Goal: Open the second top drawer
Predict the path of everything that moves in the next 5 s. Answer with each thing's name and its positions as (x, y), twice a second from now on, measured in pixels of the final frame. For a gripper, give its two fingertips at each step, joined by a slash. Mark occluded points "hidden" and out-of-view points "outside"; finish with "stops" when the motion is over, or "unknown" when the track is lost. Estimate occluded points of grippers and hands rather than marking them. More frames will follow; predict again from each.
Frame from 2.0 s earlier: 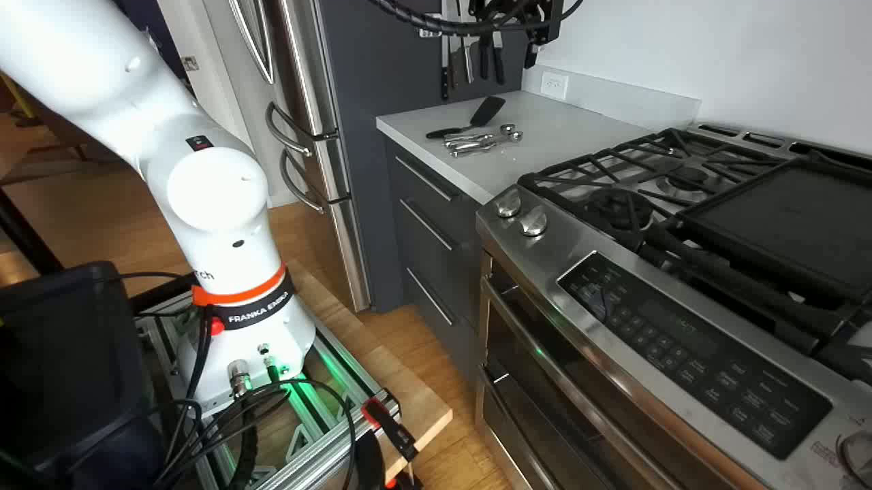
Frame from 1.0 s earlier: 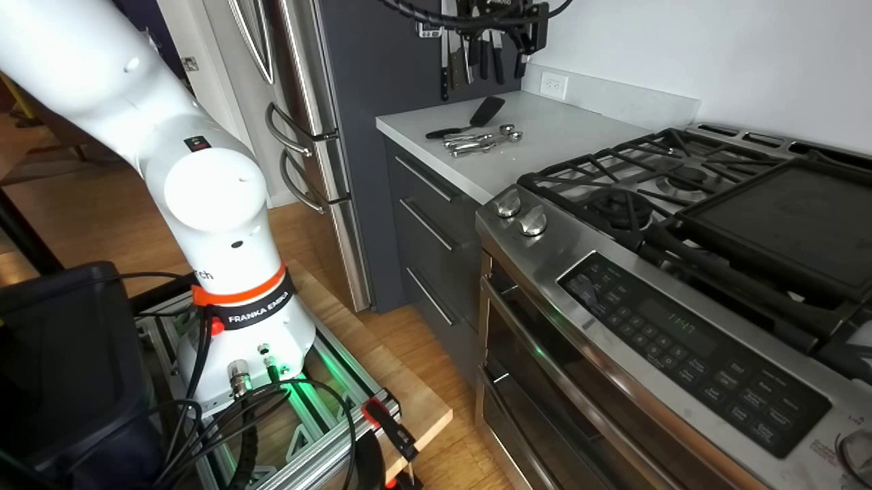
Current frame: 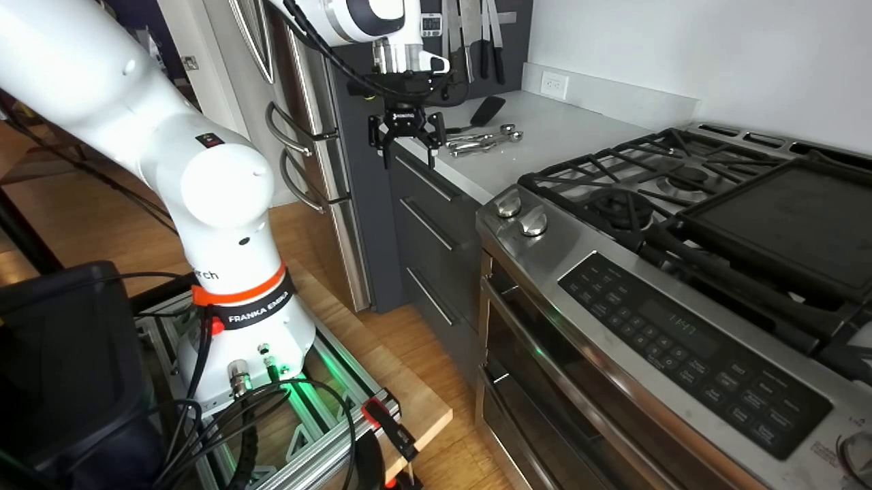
gripper: (432, 169)/(392, 170) (432, 168)/(392, 169) (402, 164)/(362, 167) (365, 152)/(331, 163) (372, 168)/(343, 185) (381, 172)/(354, 191) (377, 177)/(350, 195) (379, 191)/(356, 210) (388, 200)/(368, 220) (401, 199)/(382, 220) (410, 202)/(392, 223)

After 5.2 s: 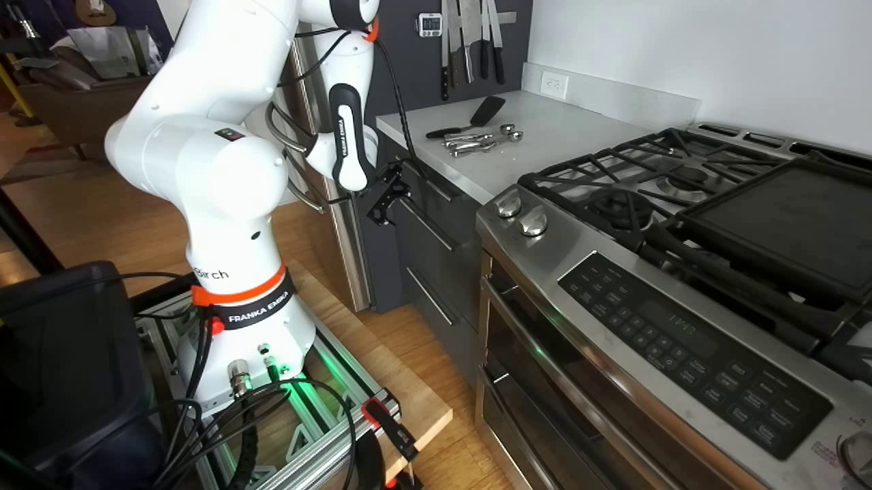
dark gray drawer with metal handle: (435, 245) (435, 245) (435, 245) (435, 245) (435, 245) (431, 247) (427, 250) (417, 259) (407, 268) (391, 275) (387, 275)
gripper: (413, 202)/(396, 223) (419, 207)/(405, 227) (423, 215)/(418, 222) (423, 216)/(420, 220) (422, 216)/(419, 220) (417, 218)/(413, 222) (410, 219)/(406, 223) (401, 221)/(397, 225) (358, 235)/(354, 239) (323, 248)/(317, 251) (296, 223)/(274, 229)

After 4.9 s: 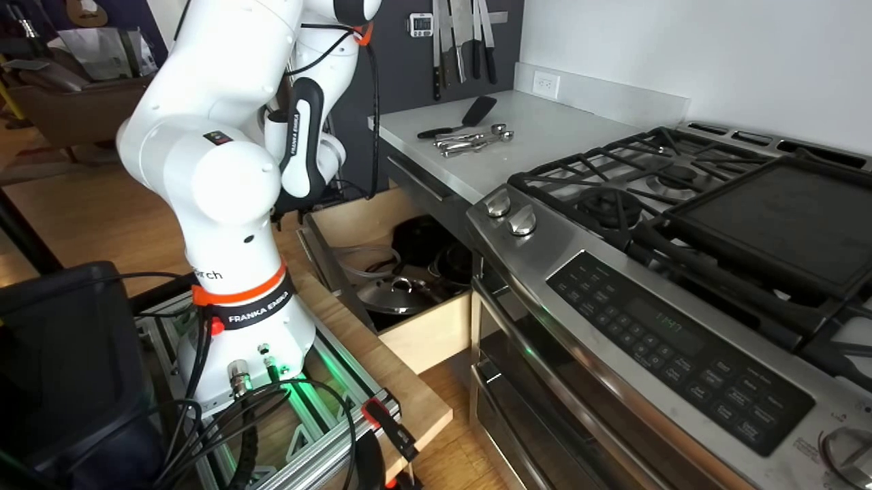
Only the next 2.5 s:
gripper: (300, 223)/(280, 229) (287, 219)/(255, 221) (324, 185)/(293, 185) (345, 167)/(314, 170) (372, 137)/(342, 146) (389, 125)/(360, 132)

